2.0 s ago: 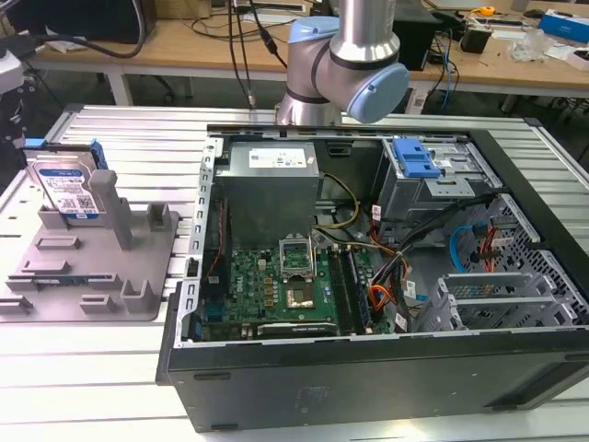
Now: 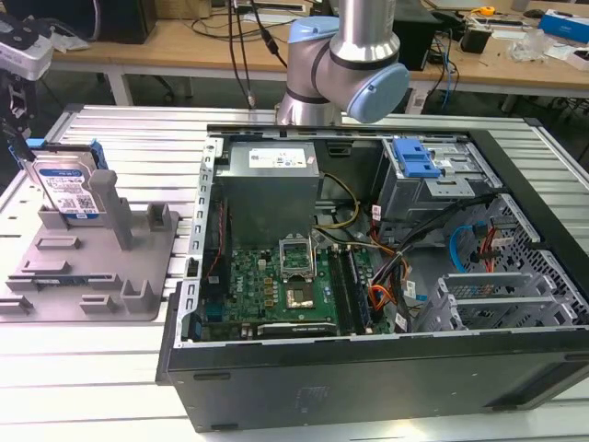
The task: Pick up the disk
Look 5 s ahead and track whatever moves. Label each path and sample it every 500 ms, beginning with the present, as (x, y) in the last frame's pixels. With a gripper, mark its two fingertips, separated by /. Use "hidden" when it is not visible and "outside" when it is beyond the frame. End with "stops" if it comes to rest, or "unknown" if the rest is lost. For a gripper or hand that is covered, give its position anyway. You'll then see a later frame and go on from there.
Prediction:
gripper: (19, 173)/outside (17, 173)/outside (15, 174)/outside (13, 175)/outside (11, 177)/outside (11, 177)/outside (13, 177)/outside (19, 166)/outside (28, 151)/(10, 173) (23, 141)/(5, 161) (23, 140)/(6, 161)

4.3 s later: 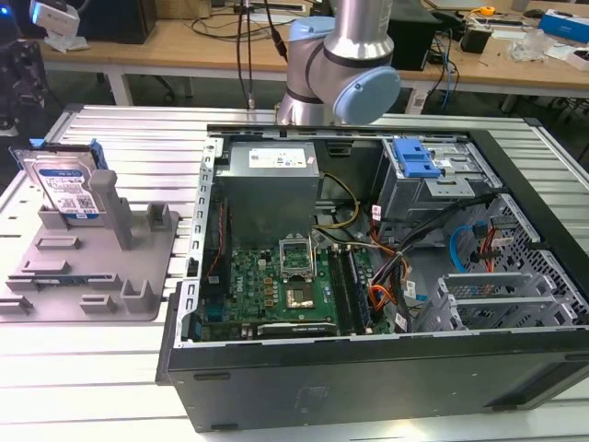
gripper: (31, 140)/(14, 161) (23, 140)/(5, 161) (27, 140)/(10, 161) (30, 144)/(14, 165) (34, 147)/(18, 167) (35, 151)/(19, 171) (35, 154)/(20, 174) (37, 156)/(21, 176) (38, 158)/(22, 178) (39, 160)/(24, 180) (40, 162)/(26, 182)

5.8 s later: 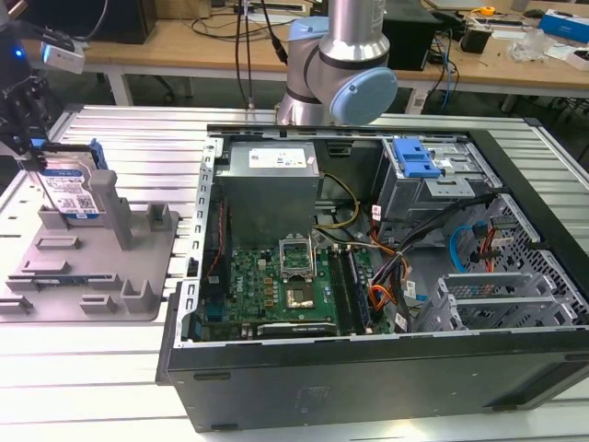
hard disk drive in blue caddy: (70, 184) (69, 184) (69, 184) (69, 184) (69, 184) (63, 173) (54, 157) (47, 142) (38, 124) (27, 101) (17, 78)
gripper: (40, 168)/(30, 182) (40, 169)/(31, 183) (41, 170)/(31, 183) (40, 171)/(32, 183) (40, 171)/(32, 183) (33, 159)/(24, 171) (23, 141)/(13, 154) (12, 122)/(1, 134) (0, 102)/outside outside outside

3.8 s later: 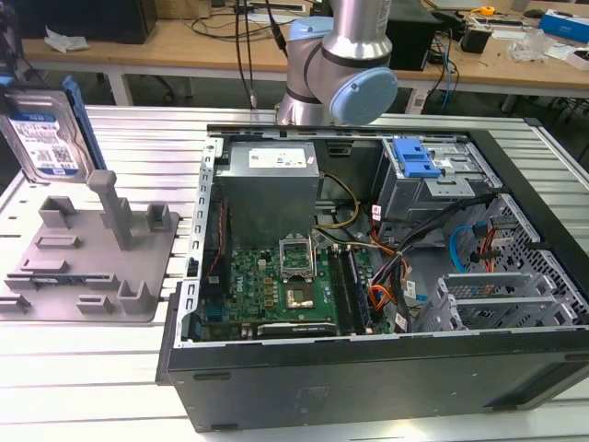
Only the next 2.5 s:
hard disk drive in blue caddy: (42, 133) (31, 110) (21, 87) (11, 64) stops
gripper: (5, 110)/outside outside outside outside stops

